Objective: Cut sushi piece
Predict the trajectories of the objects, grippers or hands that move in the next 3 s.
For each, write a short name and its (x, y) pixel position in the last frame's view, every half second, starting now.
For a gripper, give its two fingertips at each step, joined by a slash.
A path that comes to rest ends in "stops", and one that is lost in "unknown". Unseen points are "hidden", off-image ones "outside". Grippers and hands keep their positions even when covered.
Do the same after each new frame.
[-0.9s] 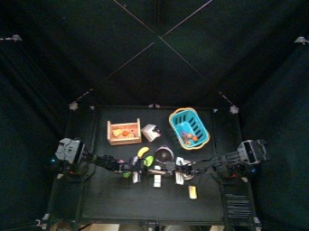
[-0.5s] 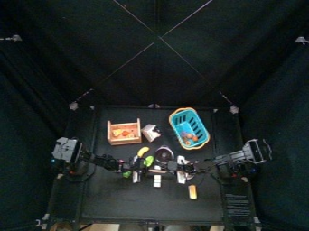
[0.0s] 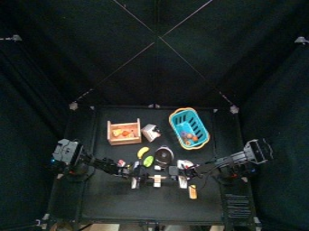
wooden toy knife: (156, 177) (156, 177) (156, 178) (157, 178) (157, 179) (156, 182) (156, 184)
left gripper: (151, 176)/(151, 178) (151, 176)/(151, 178) (151, 177)/(151, 179) (152, 177)/(151, 179) (152, 177)/(152, 180) (152, 180)/(152, 183) (152, 182)/(151, 185)
right gripper: (165, 177)/(165, 179) (165, 177)/(165, 179) (164, 177)/(164, 179) (163, 177)/(163, 180) (162, 178)/(162, 180) (162, 181)/(162, 183) (162, 183)/(162, 185)

